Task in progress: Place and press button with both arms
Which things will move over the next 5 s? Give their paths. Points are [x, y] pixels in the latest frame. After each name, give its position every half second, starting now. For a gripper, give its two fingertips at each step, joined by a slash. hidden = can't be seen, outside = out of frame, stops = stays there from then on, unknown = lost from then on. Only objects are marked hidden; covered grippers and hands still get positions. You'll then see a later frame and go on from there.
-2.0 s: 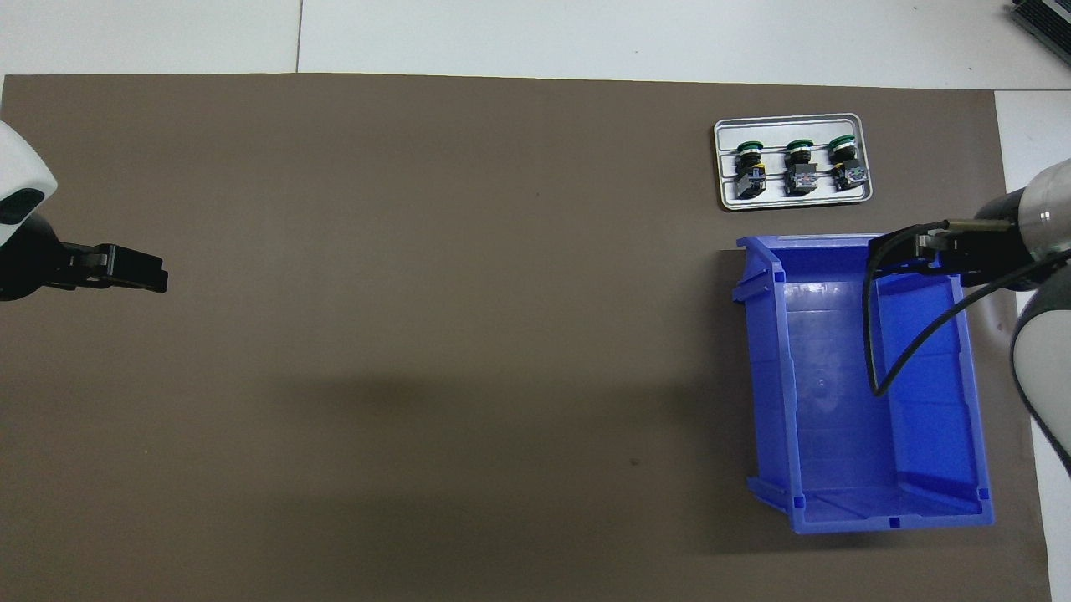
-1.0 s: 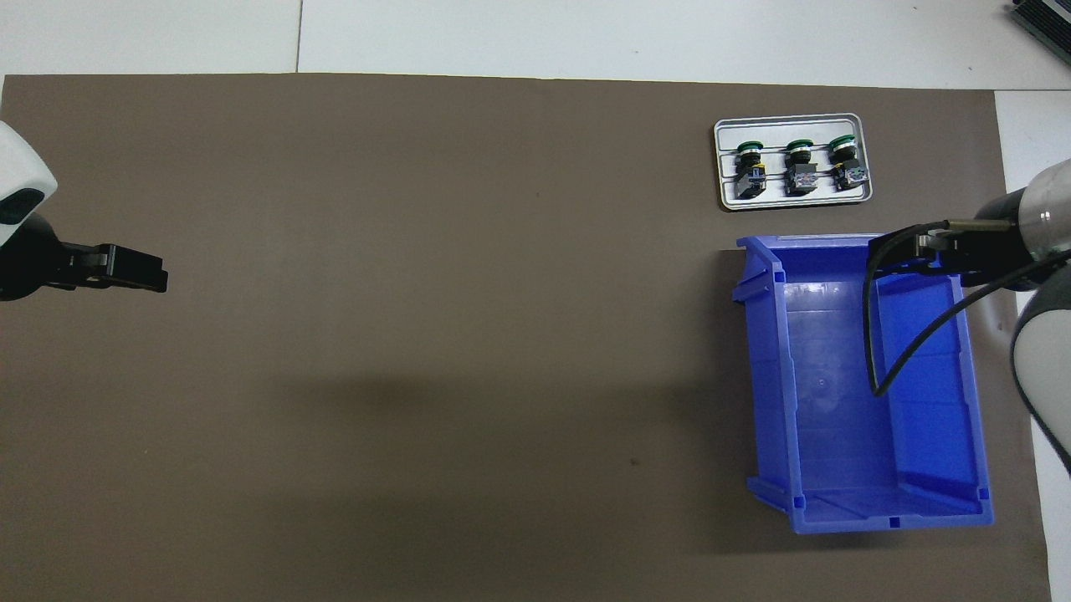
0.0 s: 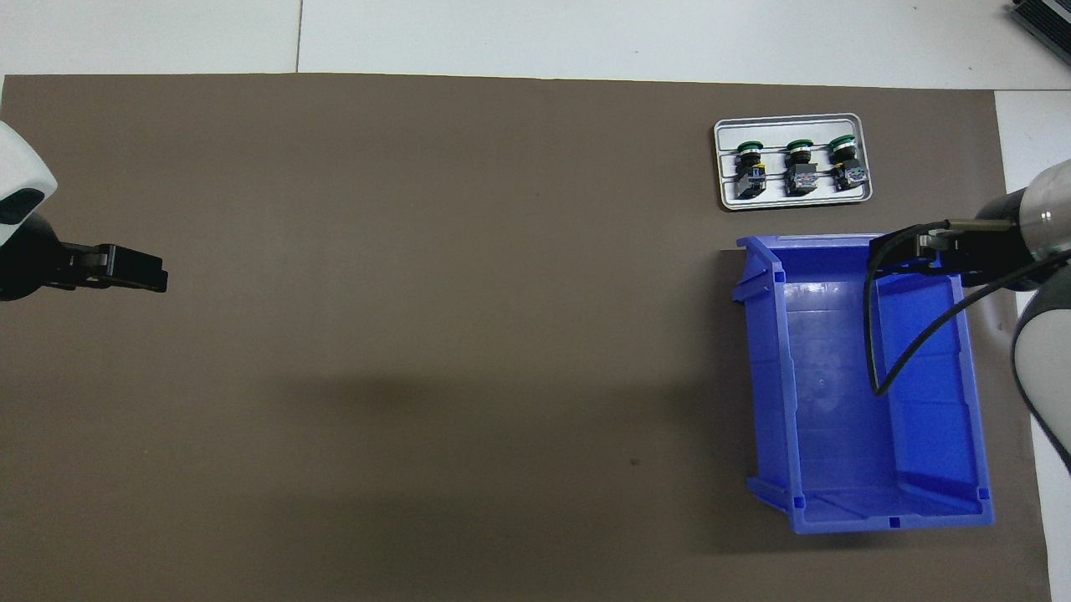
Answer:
green push button: [800, 167] [800, 167] [800, 167] [800, 167] [800, 167] [800, 167] [800, 167] [800, 167] [804, 163] [811, 155] [818, 146]
robot's right gripper: [962, 276]/[873, 269] [955, 256]/[869, 249] [929, 217]/[853, 210] [894, 173]/[831, 170] [865, 170]/[811, 171] [842, 169]/[793, 171] [833, 163]/[787, 166] [828, 169]/[786, 171] [825, 172]/[786, 174] [818, 171]/[794, 172] [836, 154]/[809, 153]

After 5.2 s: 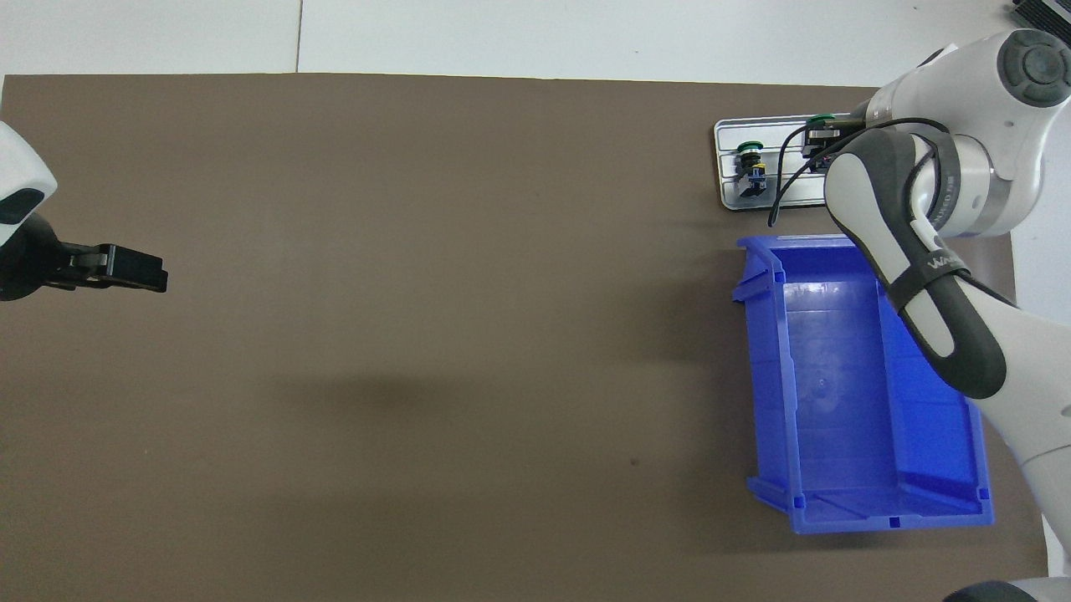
green push button: [822, 142] [787, 137] hidden hidden hidden hidden hidden hidden hidden [487, 309] [487, 309]
robot's left gripper: [161, 282]/[75, 281] [161, 282]/[75, 281] [161, 282]/[75, 281] [161, 282]/[75, 281] [161, 282]/[75, 281] [161, 282]/[75, 281] [168, 283]/[82, 281] [169, 281]/[83, 279] [178, 266]/[92, 257] [204, 254]/[123, 239] [252, 243]/[178, 219]
robot's right gripper: [816, 156]/[789, 150] [713, 175]/[690, 159] [599, 227]/[584, 202] [511, 266]/[506, 238] [473, 289]/[473, 262] [481, 313]/[481, 287] [482, 320]/[485, 295] [481, 331]/[486, 292] [494, 321]/[496, 261] [599, 304]/[581, 237] [772, 282]/[727, 216]

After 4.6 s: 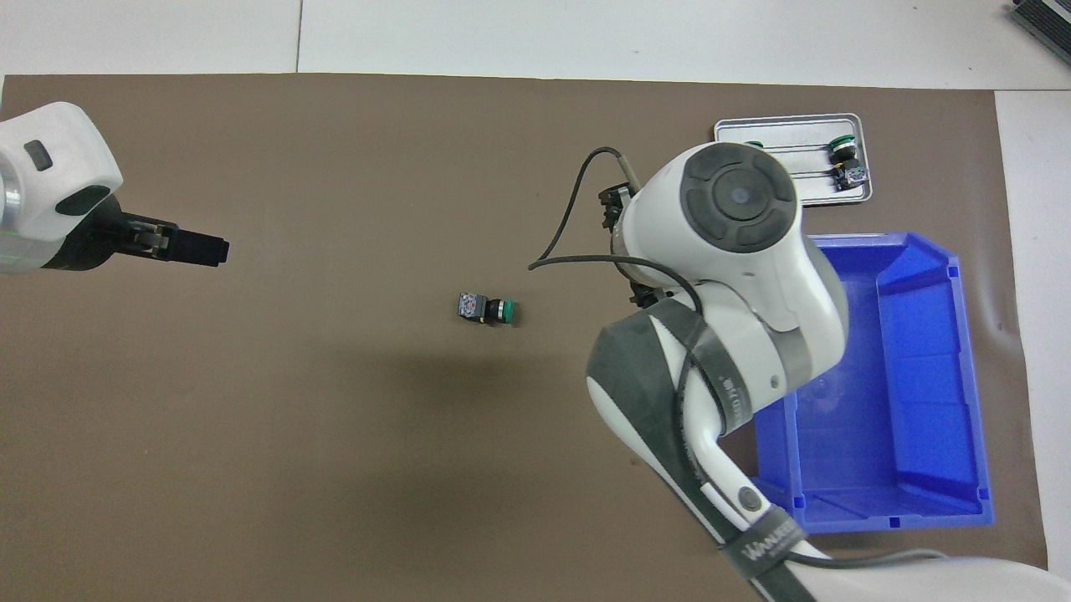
robot's left gripper: [221, 252]/[142, 235] [262, 237]/[188, 211] [310, 229]/[243, 200] [397, 246]/[348, 197] [463, 288]/[436, 232] [494, 320]/[482, 260] [501, 351]/[497, 292] [510, 361]/[507, 303] [511, 354]/[508, 299] [509, 347]/[505, 290] [506, 341]/[502, 284]
robot's right gripper: [637, 296]/[613, 229] [815, 284]/[760, 223] [920, 273]/[837, 245] [974, 281]/[883, 270] stops

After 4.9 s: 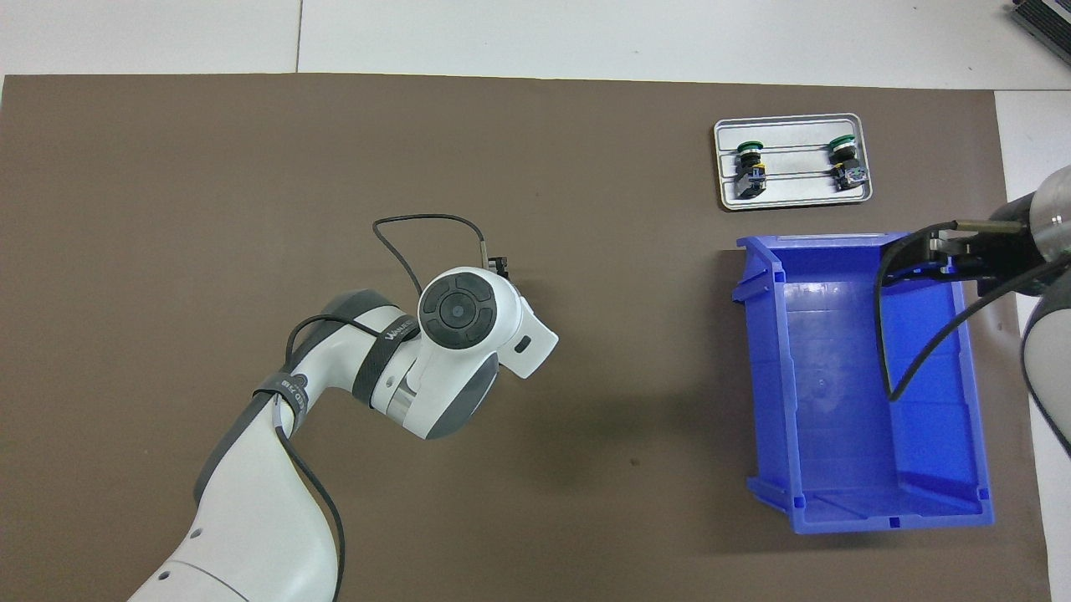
green push button: hidden hidden hidden hidden hidden [463, 265] [402, 243] [390, 266] [412, 276] [429, 286] [444, 299]
robot's left gripper: [507, 340]/[502, 283] [504, 342]/[500, 291] [504, 334]/[501, 300] [499, 325]/[496, 300] [492, 310]/[484, 285] [471, 249]/[455, 229] [421, 250]/[408, 232] [407, 279]/[394, 258] [430, 278]/[416, 258] [450, 293]/[434, 274] [465, 306]/[451, 285]

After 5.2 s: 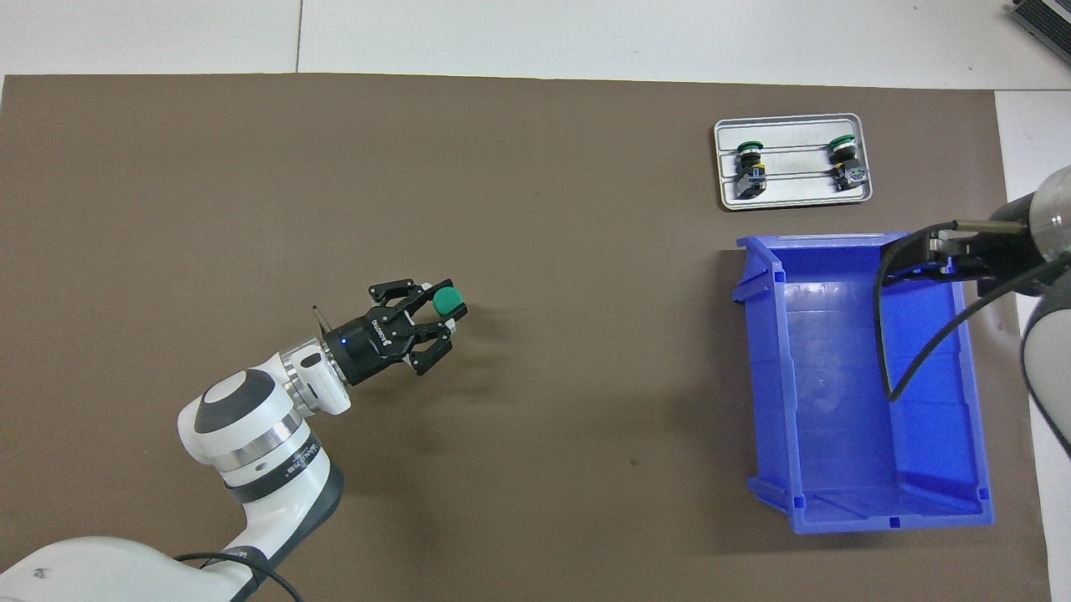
green push button: [449, 303] [455, 320] stops
robot's left gripper: [467, 313]/[453, 292] [475, 334]/[462, 312] [473, 350]/[446, 304] [466, 347]/[437, 300] [418, 331]/[391, 285] [383, 274]/[364, 239] [380, 261]/[353, 242] [425, 283]/[406, 276] [431, 301]/[421, 299] [439, 313]/[438, 313] [440, 315]/[440, 315]

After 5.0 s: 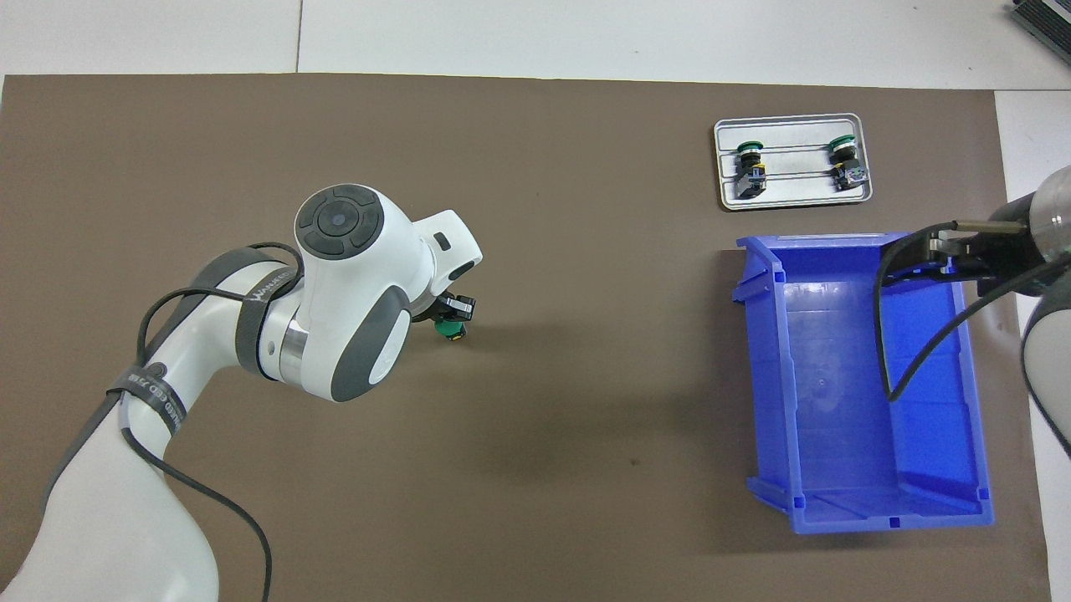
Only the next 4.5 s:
robot's left gripper: [440, 316]/[440, 316] [442, 311]/[440, 311] [376, 273]/[373, 272] [215, 244]/[195, 244] [193, 221]/[106, 221] [169, 230]/[76, 229] stops
robot's right gripper: [979, 287]/[885, 278] [979, 287]/[885, 278] [983, 287]/[889, 278] [955, 282]/[864, 272] [822, 297]/[739, 271] [646, 333]/[584, 288] [549, 336]/[503, 285] [508, 336]/[472, 283] [472, 334]/[443, 283] [466, 327]/[439, 278]

